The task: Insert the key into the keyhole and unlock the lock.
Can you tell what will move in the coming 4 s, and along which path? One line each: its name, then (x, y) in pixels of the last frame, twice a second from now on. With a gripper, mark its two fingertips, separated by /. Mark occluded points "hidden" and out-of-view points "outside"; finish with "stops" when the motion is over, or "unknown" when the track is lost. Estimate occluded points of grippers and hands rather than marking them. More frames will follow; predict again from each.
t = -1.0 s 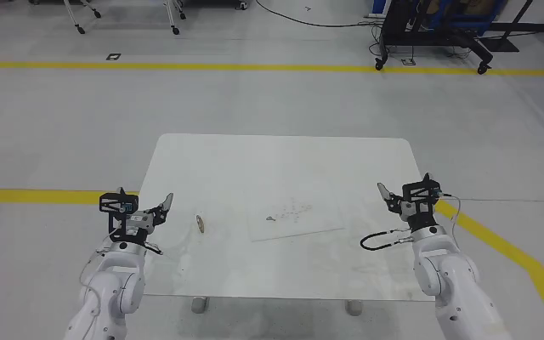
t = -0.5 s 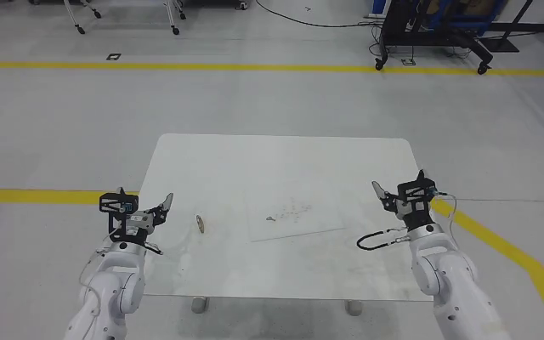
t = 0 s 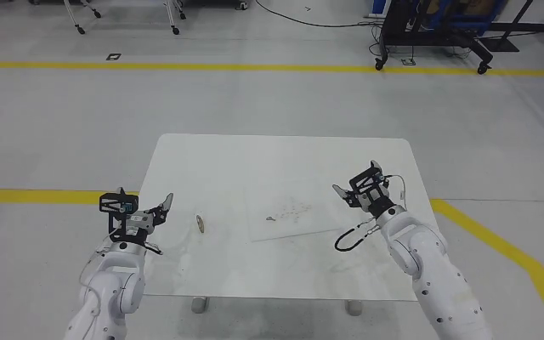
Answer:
small metal key: (271, 218) (271, 218) (271, 218) (271, 218) (271, 217) (269, 213) (269, 210) (268, 207) (268, 205)
robot's left gripper: (120, 190)/(176, 195) (120, 189)/(176, 195) (120, 190)/(176, 195) (120, 190)/(176, 195) (120, 190)/(176, 195) (120, 190)/(176, 195) (120, 189)/(176, 195) (196, 176)/(236, 206) (215, 177)/(249, 209)
robot's right gripper: (331, 188)/(374, 162) (287, 199)/(307, 157) (280, 233)/(273, 186) (271, 232)/(266, 199) (268, 226)/(266, 215) (263, 208)/(263, 208) stops

